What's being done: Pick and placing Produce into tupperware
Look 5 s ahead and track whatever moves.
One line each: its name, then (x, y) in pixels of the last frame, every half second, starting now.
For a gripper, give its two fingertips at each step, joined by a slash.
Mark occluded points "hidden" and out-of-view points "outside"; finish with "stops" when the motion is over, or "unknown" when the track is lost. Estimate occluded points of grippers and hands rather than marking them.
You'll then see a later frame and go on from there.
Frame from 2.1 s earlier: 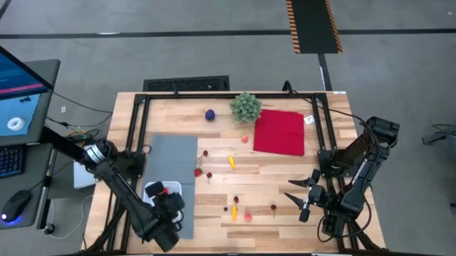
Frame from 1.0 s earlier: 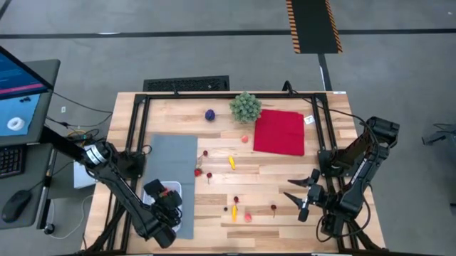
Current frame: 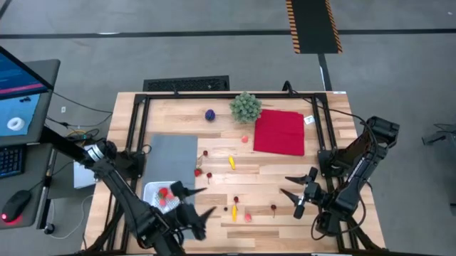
robot's left gripper: (208, 188)/(217, 205) (243, 202)/(243, 222) (231, 195)/(227, 213) (231, 184)/(231, 202) (231, 187)/(230, 204) stops
robot's right gripper: (280, 189)/(285, 177) (281, 191)/(285, 179) (280, 191)/(285, 179) (278, 187)/(283, 176) (274, 179)/(280, 169) (269, 189)/(275, 179) (275, 223)/(279, 215) (276, 226)/(281, 219) (268, 228)/(274, 221) (269, 218)/(276, 211) (273, 213)/(277, 209)

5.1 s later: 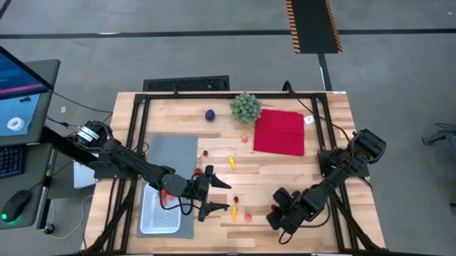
dark red cherry: (274, 208) hidden hidden hidden hidden hidden hidden (214, 210) (195, 208) (167, 202) (166, 198)
robot's left gripper: (232, 189)/(230, 206) (231, 189)/(230, 206) (231, 189)/(230, 206) (231, 190)/(229, 207) (231, 190)/(229, 207) (231, 190)/(229, 207) (229, 198)/(225, 216) (189, 223)/(170, 240) (173, 211)/(154, 230) (163, 219)/(142, 238) (164, 215)/(146, 235)
robot's right gripper: (274, 212)/(278, 209) (275, 210)/(277, 208) (277, 206)/(278, 204) (275, 211)/(279, 206) (276, 211)/(279, 207) (278, 207)/(278, 207) (264, 201)/(264, 201) (221, 211)/(221, 211) (196, 210)/(196, 210) (169, 206)/(169, 203) (175, 206)/(174, 201)

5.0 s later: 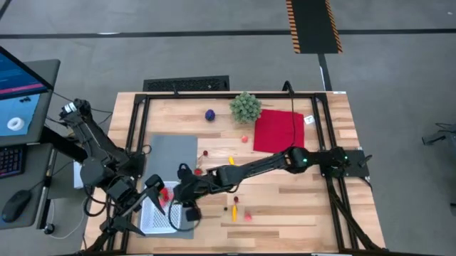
robot's left gripper: (164, 215)/(146, 235) (176, 202)/(164, 223) (183, 193)/(175, 214) (199, 189)/(195, 209) (213, 176)/(216, 191) (220, 192)/(222, 205) (224, 198)/(225, 209) (223, 197)/(224, 208) (225, 200)/(227, 211) (224, 200)/(225, 208) (221, 201)/(221, 204)
robot's right gripper: (175, 206)/(174, 201) (207, 209)/(206, 205) (250, 202)/(250, 196) (284, 204)/(285, 198) (293, 204)/(295, 199) (289, 201)/(291, 197) (288, 203)/(290, 199) (288, 203)/(290, 199) stops

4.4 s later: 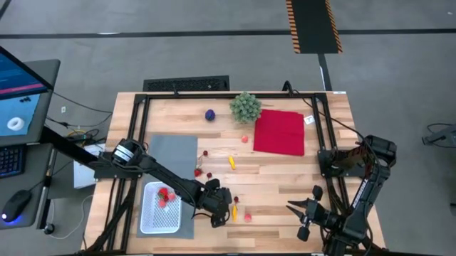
small pink peach: (248, 218) (248, 218) (248, 218) (248, 218) (248, 218) (248, 218) (248, 218) (248, 218) hidden (225, 211) (221, 210)
robot's left gripper: (224, 200)/(225, 210) (222, 202)/(222, 205) (206, 192)/(206, 195) (173, 195)/(175, 198) (168, 193)/(172, 200) (199, 196)/(202, 207) (202, 193)/(206, 204) (202, 194)/(206, 205) (202, 194)/(206, 205) (199, 201)/(201, 213) (203, 201)/(205, 213)
robot's right gripper: (286, 206)/(288, 202) (286, 206)/(288, 202) (286, 206)/(288, 202) (283, 205)/(285, 201) (278, 205)/(279, 201) (257, 214)/(259, 209) (249, 216)/(252, 203) (247, 221)/(250, 209) (245, 217)/(246, 211) (228, 216)/(229, 210) (217, 214)/(217, 208)

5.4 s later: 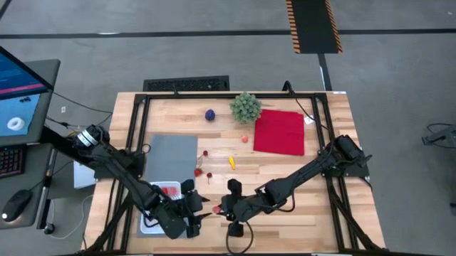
small pink peach: (217, 210) (216, 210) (216, 210) (216, 211) (200, 209) (174, 204) hidden hidden hidden hidden hidden
dark red cherry: hidden hidden hidden hidden hidden (236, 199) (236, 199) (236, 199) (232, 199) (227, 199) (224, 198)
robot's left gripper: (211, 201)/(213, 212) (219, 206)/(219, 216) (218, 209)/(218, 214) (217, 211)/(217, 215) (211, 212)/(211, 215) (174, 204)/(175, 207) (159, 200)/(162, 205) (168, 196)/(174, 207) (196, 191)/(201, 204) stops
robot's right gripper: (217, 214)/(217, 208) (216, 216)/(216, 210) (217, 216)/(217, 210) (224, 222)/(223, 214) (234, 226)/(234, 213) (240, 230)/(240, 216) (239, 229)/(239, 216) (234, 220)/(235, 207) (236, 202)/(239, 191) (234, 203)/(236, 192) (230, 203)/(232, 192)

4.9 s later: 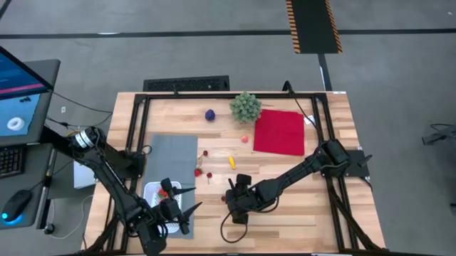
dark red cherry: (224, 198) hidden hidden hidden hidden (182, 196) (179, 197) (172, 199) (166, 201) stops
robot's left gripper: (196, 189)/(202, 202) (197, 189)/(202, 202) (197, 189)/(202, 202) (197, 189)/(202, 202) (195, 191)/(199, 205) (175, 199)/(179, 215) (170, 200)/(174, 216) (171, 203)/(175, 219) (173, 205)/(176, 222) (177, 187)/(180, 201) (190, 168)/(194, 177)
robot's right gripper: (231, 204)/(232, 193) (227, 203)/(228, 192) (228, 203)/(229, 192) (227, 201)/(228, 195) (214, 195)/(214, 195) (189, 197)/(189, 197) (176, 198)/(176, 198) (172, 201)/(171, 194) (204, 193)/(203, 184) (230, 191)/(229, 180) (262, 208)/(264, 198)

